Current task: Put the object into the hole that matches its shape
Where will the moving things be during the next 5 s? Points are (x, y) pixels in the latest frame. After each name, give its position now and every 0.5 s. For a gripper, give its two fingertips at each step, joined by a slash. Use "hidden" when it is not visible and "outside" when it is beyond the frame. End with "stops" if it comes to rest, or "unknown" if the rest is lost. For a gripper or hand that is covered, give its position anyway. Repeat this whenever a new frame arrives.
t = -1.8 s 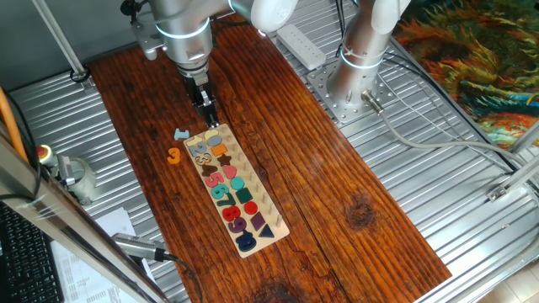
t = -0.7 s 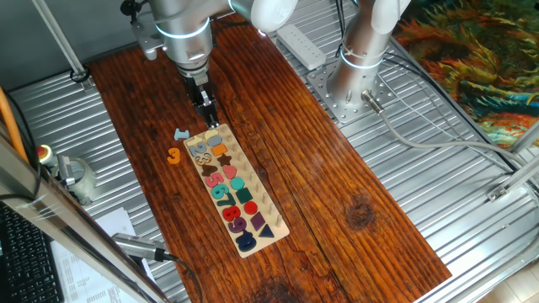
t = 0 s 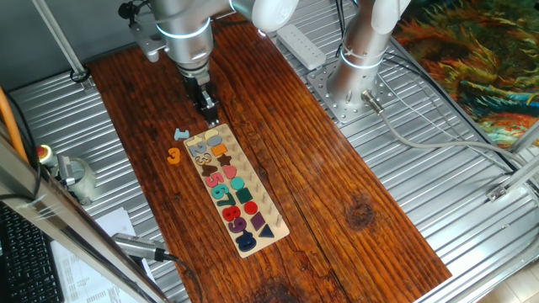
gripper: (211, 125)/(197, 105) (209, 122)/(200, 112) (205, 117)/(205, 117) (204, 117)/(204, 117) (192, 115)/(192, 115) (174, 122)/(174, 122) (169, 129)/(169, 129) (175, 129)/(169, 134) (179, 132)/(169, 144) (181, 136)/(172, 152) (178, 141)/(171, 152)

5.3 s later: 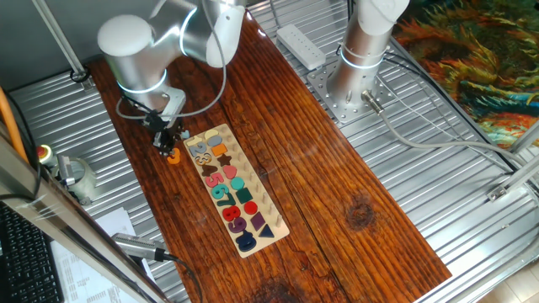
gripper: (178, 142)/(172, 153) (177, 142)/(172, 153) (177, 138)/(171, 155) (174, 145)/(171, 157) (175, 147)/(172, 159) (177, 145)/(173, 162) stops

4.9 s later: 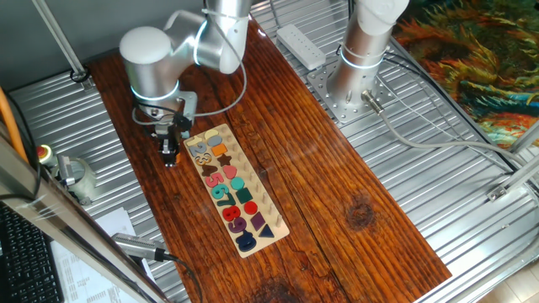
orange number 3 piece: (174, 156) (174, 156) (174, 156) (174, 156) (175, 154) (180, 154) (193, 153) (200, 154) stops
gripper: (176, 148)/(174, 165) (174, 150)/(172, 167) (174, 151)/(173, 167) (175, 153)/(174, 165) (175, 150)/(172, 163) (180, 149)/(175, 162) (194, 151)/(187, 162) (203, 150)/(194, 161) (207, 153)/(198, 163) stops

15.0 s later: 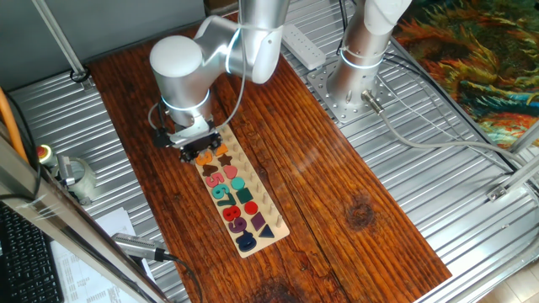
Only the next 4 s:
gripper: (212, 154)/(194, 162) (210, 149)/(192, 157) (199, 135)/(186, 141) (186, 126)/(179, 129) (185, 119)/(181, 120) (183, 117)/(183, 117) (183, 116)/(183, 116) (185, 113)/(185, 113) (192, 103)/(192, 103)

